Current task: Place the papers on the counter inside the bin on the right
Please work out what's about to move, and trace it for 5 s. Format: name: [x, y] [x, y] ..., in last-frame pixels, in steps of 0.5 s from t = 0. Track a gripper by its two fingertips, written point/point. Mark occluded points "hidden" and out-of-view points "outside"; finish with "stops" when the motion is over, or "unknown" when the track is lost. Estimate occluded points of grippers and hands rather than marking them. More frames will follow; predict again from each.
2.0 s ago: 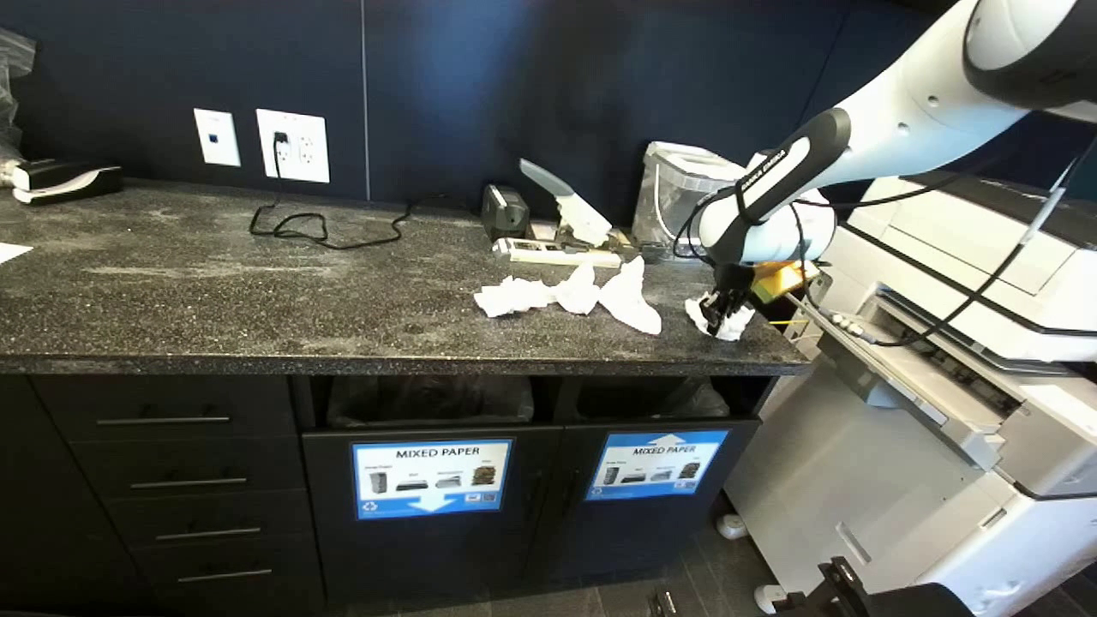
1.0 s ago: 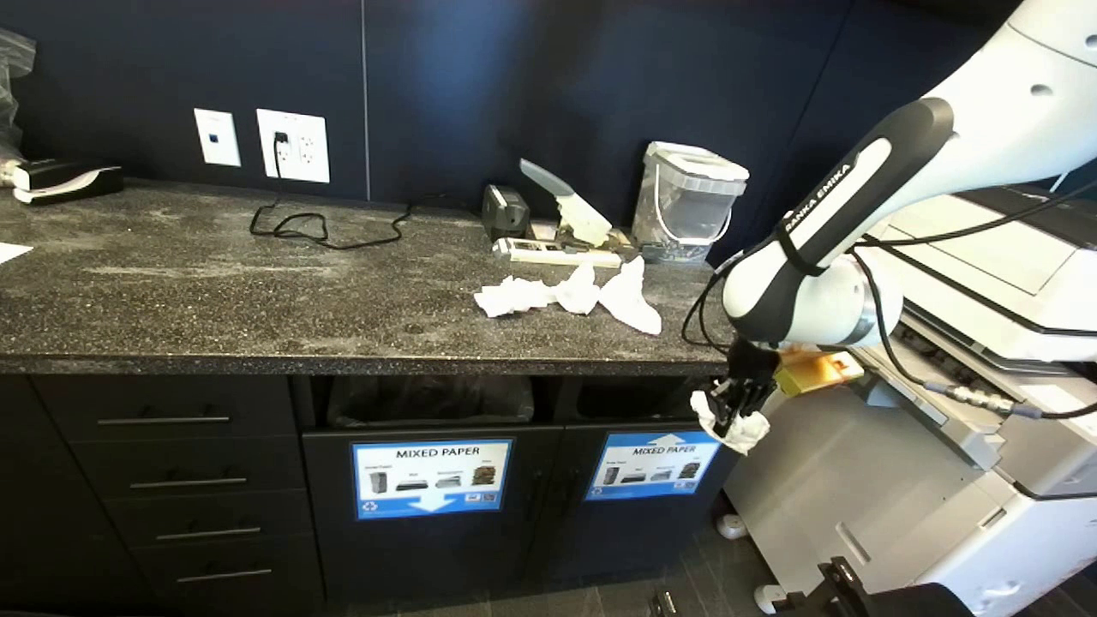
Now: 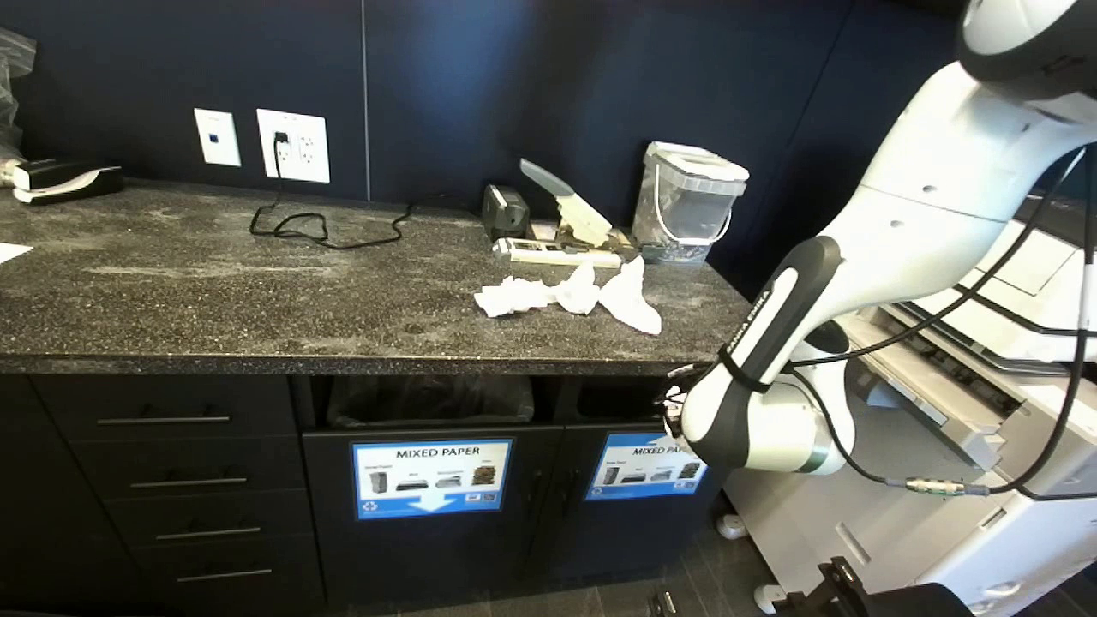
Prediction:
gripper: [679, 431]/[673, 431] [659, 421]/[654, 421] [649, 405]/[643, 405] [644, 404]/[639, 403] [645, 396]/[639, 395] [647, 401]/[631, 398] [656, 400]/[620, 395] [647, 390]/[610, 385] [658, 393]/[620, 391] [670, 396]/[630, 400] [685, 396]/[645, 406]

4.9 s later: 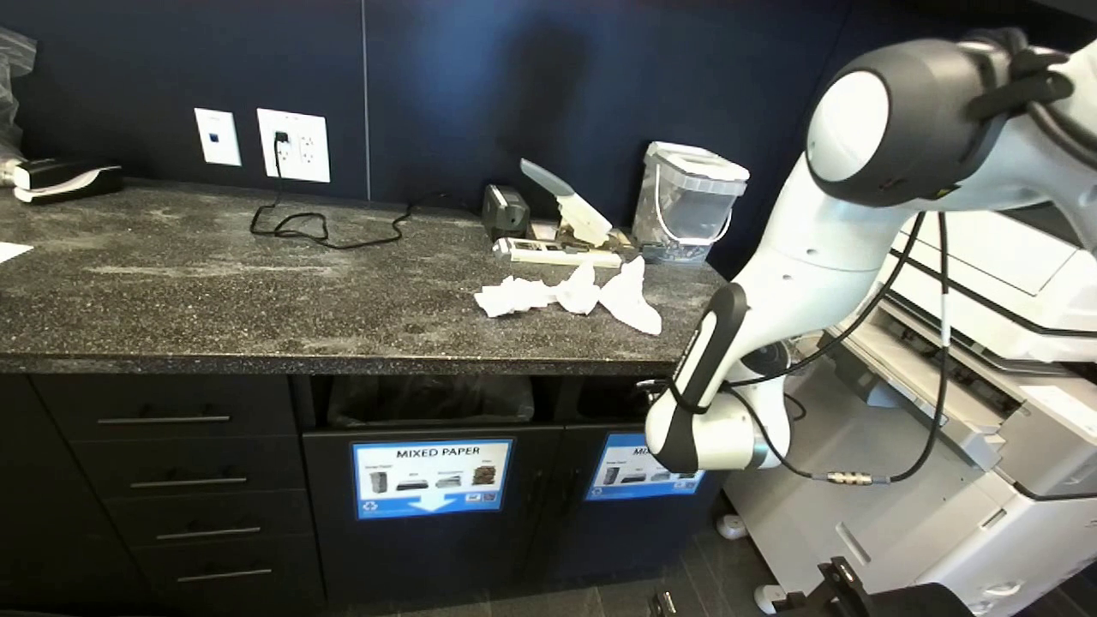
triangular crumpled white paper: [629, 300] [629, 300] [629, 300] [629, 300] [629, 302] [629, 304] [630, 305] [633, 305] [635, 300] [645, 301] [679, 320]
gripper: [682, 397]/[642, 405] [707, 368]/[668, 381] [715, 295]/[675, 303] [686, 291]/[648, 292] [665, 289]/[630, 289] [650, 286]/[615, 290] [646, 289]/[612, 296] [643, 297]/[613, 304] [635, 301]/[623, 304] [640, 305]/[637, 306] [673, 325]/[671, 326]

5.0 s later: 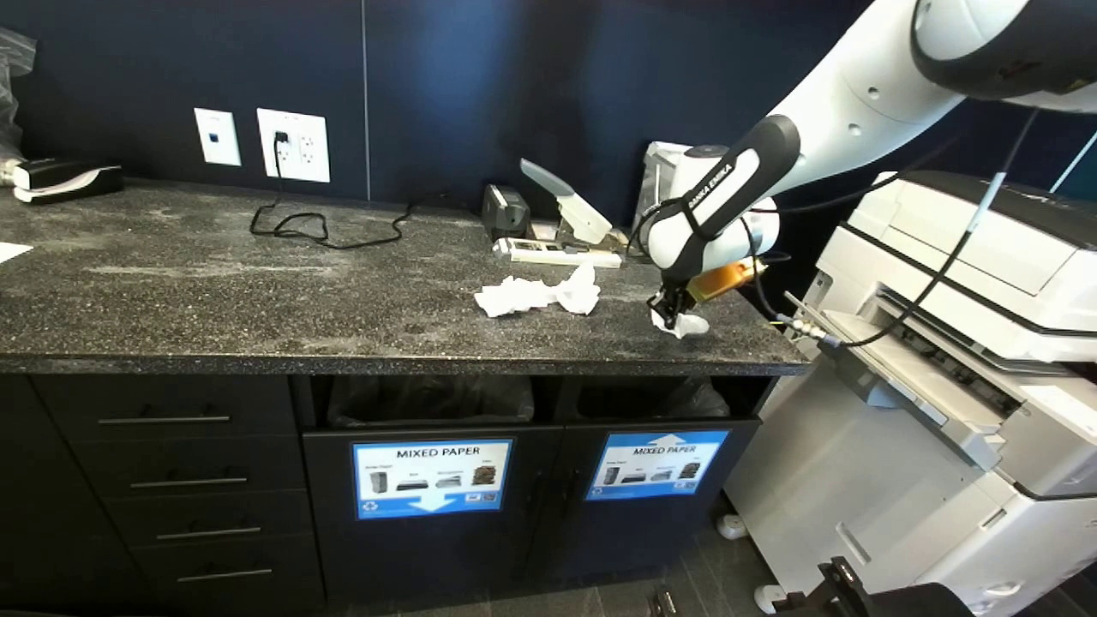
triangular crumpled white paper: [679, 320] [705, 354] [710, 422] [689, 442] [667, 433] [659, 415] hidden hidden hidden hidden hidden
gripper: [673, 325]/[671, 326] [702, 365]/[699, 367] [706, 435]/[702, 437] [683, 454]/[680, 456] [657, 444]/[654, 444] [653, 413]/[649, 413] [652, 410]/[648, 409] [643, 401]/[640, 400] [640, 393]/[637, 392] [644, 396]/[625, 387] [649, 400]/[614, 386]

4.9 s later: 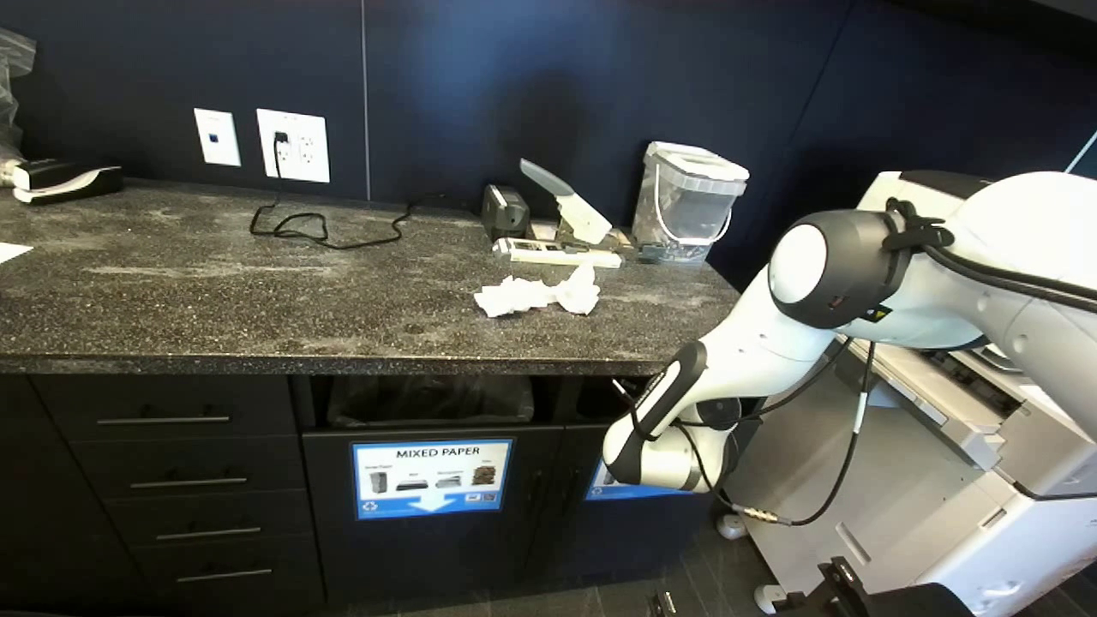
gripper: [647, 399]/[615, 384] [655, 398]/[617, 391] [666, 393]/[626, 396] [673, 360]/[634, 370] [667, 307]/[626, 314] [665, 276]/[621, 277] [641, 283]/[596, 279] [621, 284]/[576, 276] [616, 291]/[573, 278] [610, 298]/[568, 284] [609, 304]/[568, 292]

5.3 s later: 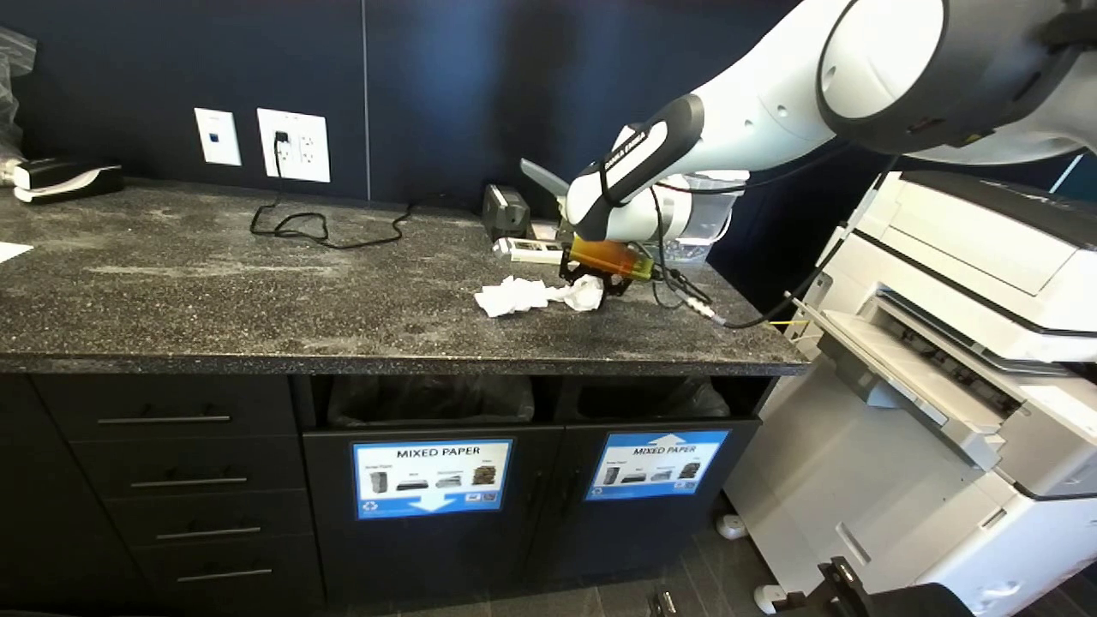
twisted crumpled white paper: [578, 293] [580, 293] [604, 304] [645, 328] [670, 356] [663, 387] [656, 417] [648, 425] [635, 425] [618, 410] [608, 404]
gripper: [601, 303]/[572, 294] [592, 297]/[584, 295] [616, 313]/[608, 313] [661, 337]/[653, 338] [689, 358]/[681, 359] [680, 392]/[672, 392] [668, 423]/[661, 424] [669, 426]/[662, 426] [654, 431]/[647, 430] [644, 415]/[637, 413] [635, 405]/[629, 402]

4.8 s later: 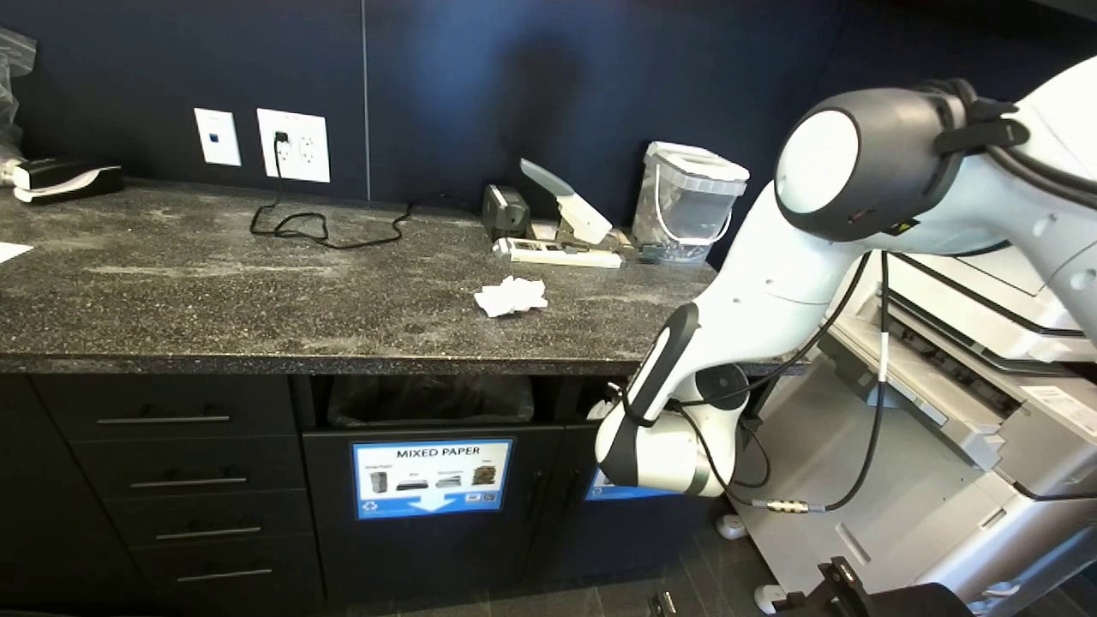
gripper: [637, 410]/[631, 408] [637, 400]/[631, 398] [633, 398]/[628, 396] [638, 399]/[616, 392] [641, 396]/[603, 391] [648, 402]/[609, 403] [664, 387]/[623, 395] [647, 335]/[608, 347] [595, 274]/[551, 279] [587, 248]/[541, 246] [573, 247]/[523, 250]

